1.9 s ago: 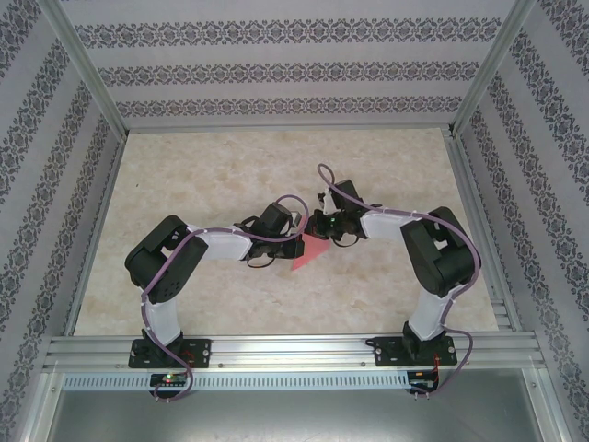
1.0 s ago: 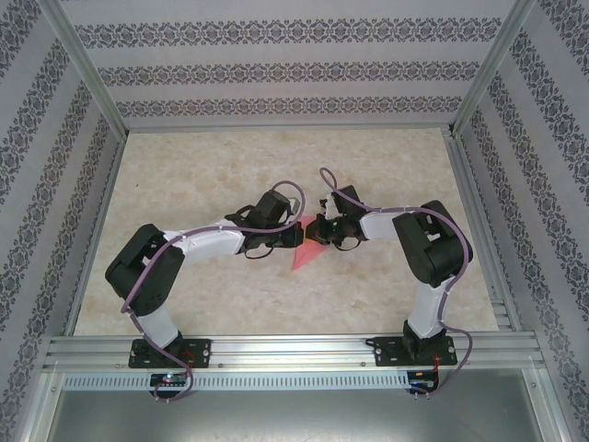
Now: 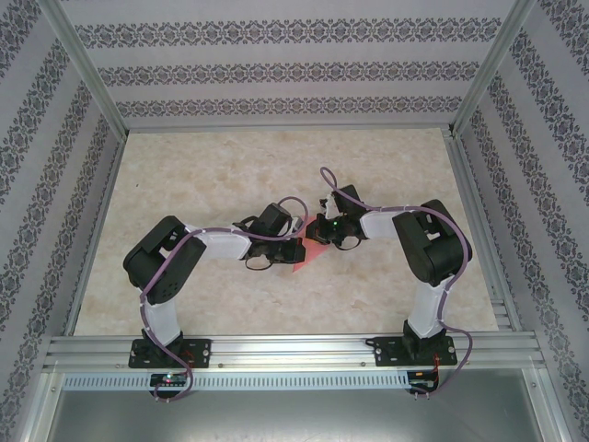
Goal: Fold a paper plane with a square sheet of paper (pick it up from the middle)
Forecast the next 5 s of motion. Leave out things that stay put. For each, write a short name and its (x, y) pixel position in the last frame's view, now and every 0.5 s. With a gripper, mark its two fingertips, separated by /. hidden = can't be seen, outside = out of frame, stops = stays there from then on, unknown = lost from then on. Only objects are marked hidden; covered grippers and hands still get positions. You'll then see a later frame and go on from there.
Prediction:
robot's left gripper: (303, 258)/(304, 258) (302, 260)/(302, 260) (300, 265)/(301, 265) (298, 266)/(298, 266) (296, 268)/(297, 268) (291, 270)/(292, 270) (305, 251)/(305, 251) (303, 257)/(303, 257) (291, 274)/(291, 274) (301, 255)/(302, 255) (305, 262)/(305, 262)

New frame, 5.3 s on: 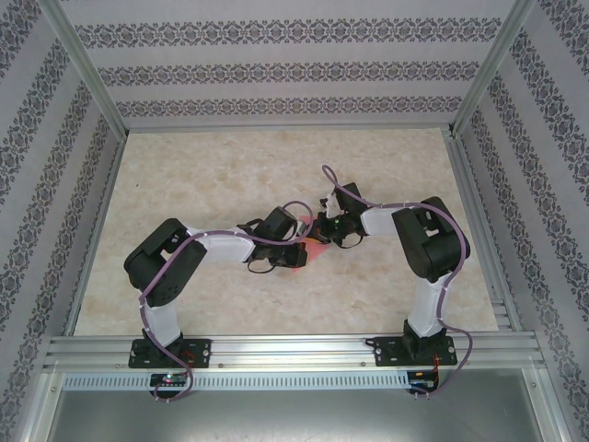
robot's left gripper: (304, 263)/(304, 263) (299, 269)/(299, 269) (294, 274)/(294, 274) (298, 260)/(298, 260) (297, 264)/(297, 264) (297, 264)/(297, 264) (297, 265)/(297, 265) (297, 265)/(297, 265) (298, 250)/(307, 250) (283, 246)/(294, 245) (283, 249)/(295, 247)
robot's right gripper: (306, 238)/(306, 238) (306, 238)/(306, 238) (306, 238)/(306, 238) (306, 238)/(306, 238) (306, 237)/(306, 238) (301, 246)/(301, 246) (301, 250)/(301, 250) (325, 223)/(325, 223) (324, 216)/(335, 223) (313, 233)/(324, 239) (306, 235)/(315, 241)

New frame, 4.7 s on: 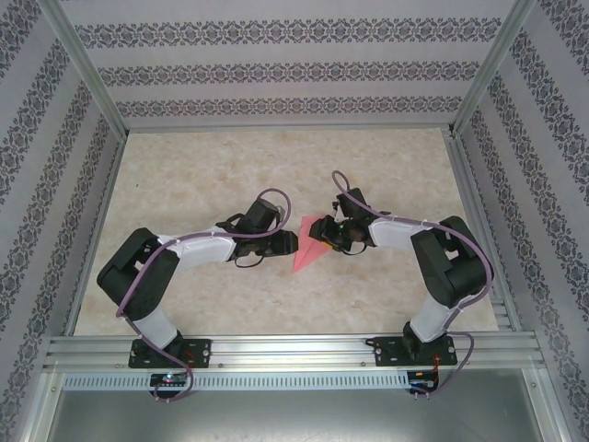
pink folded paper: (311, 240) (310, 240) (307, 234) (304, 218) (301, 202) (296, 204) (263, 204) (259, 225) (256, 226) (253, 228) (254, 231)
robot's left gripper: (283, 248)/(295, 246) (283, 250)/(294, 248) (281, 250)/(291, 247) (275, 237)/(292, 229) (292, 221)/(297, 217) (290, 222)/(291, 221) (256, 212)/(257, 212) (256, 232)/(275, 236) (217, 232)/(243, 223) (186, 246)/(214, 228) (188, 246)/(216, 229)
robot's right gripper: (310, 236)/(321, 242) (302, 235)/(310, 241) (299, 242)/(300, 242) (305, 209)/(305, 210) (296, 203)/(296, 204) (302, 204)/(307, 211) (327, 207)/(346, 216) (334, 214)/(354, 224) (290, 228)/(301, 230) (239, 237)/(245, 237) (248, 249)/(255, 249)

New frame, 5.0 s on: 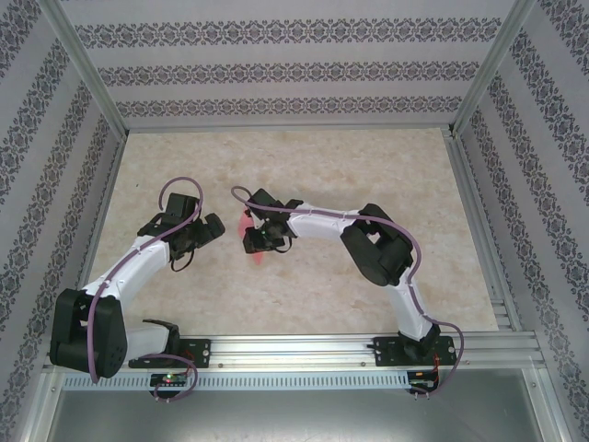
pink folded paper: (254, 231) (274, 237) (282, 239) (284, 239) (285, 239) (285, 239) (283, 239) (284, 238) (286, 235) stops
robot's left gripper: (189, 246)/(216, 229) (200, 244)/(227, 229) (214, 240)/(240, 227) (221, 242)/(247, 230) (230, 245)/(257, 234) (248, 250)/(269, 242) (268, 258)/(281, 251) (273, 255)/(284, 247) (276, 251)/(286, 243) (281, 244)/(289, 239) (282, 241)/(286, 238)
robot's right gripper: (249, 250)/(256, 249) (288, 264)/(296, 260) (278, 245)/(287, 246) (285, 260)/(294, 261) (292, 251)/(300, 251) (291, 243)/(297, 244) (294, 243)/(299, 245) stops

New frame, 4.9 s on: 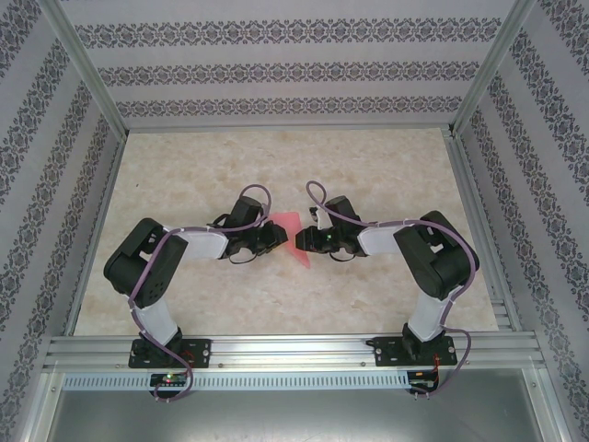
robot's left gripper: (283, 242)/(287, 239) (281, 239)/(282, 238) (281, 238)/(281, 238) (282, 236)/(282, 236) (279, 236)/(285, 232) (281, 236)/(282, 236) (280, 237)/(283, 235) (253, 228)/(267, 215) (249, 238)/(265, 226) (264, 235)/(277, 227) (274, 238)/(284, 232)
robot's right gripper: (295, 244)/(301, 245) (297, 243)/(304, 244) (297, 238)/(313, 233) (288, 258)/(302, 249) (292, 250)/(297, 247) (293, 251)/(299, 247) (288, 246)/(292, 244) (290, 248)/(291, 248) (295, 242)/(295, 242) (291, 239)/(292, 239) (294, 236)/(295, 236)

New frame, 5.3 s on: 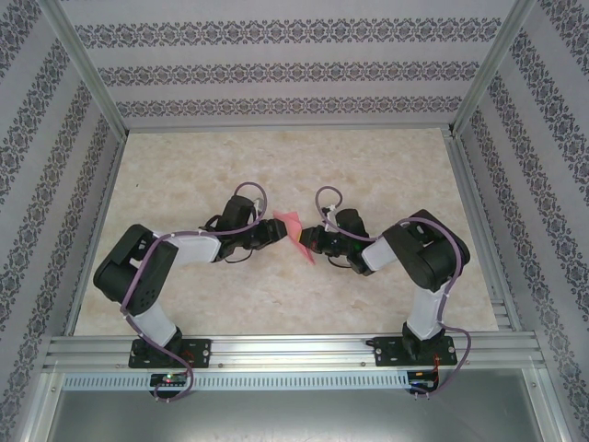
robot's left gripper: (276, 237)/(286, 232) (283, 235)/(292, 230) (290, 228)/(295, 226) (292, 225)/(295, 223) (292, 225)/(295, 224) (292, 225)/(295, 224) (283, 220)/(288, 217) (276, 230)/(281, 228) (276, 231)/(281, 229) stops

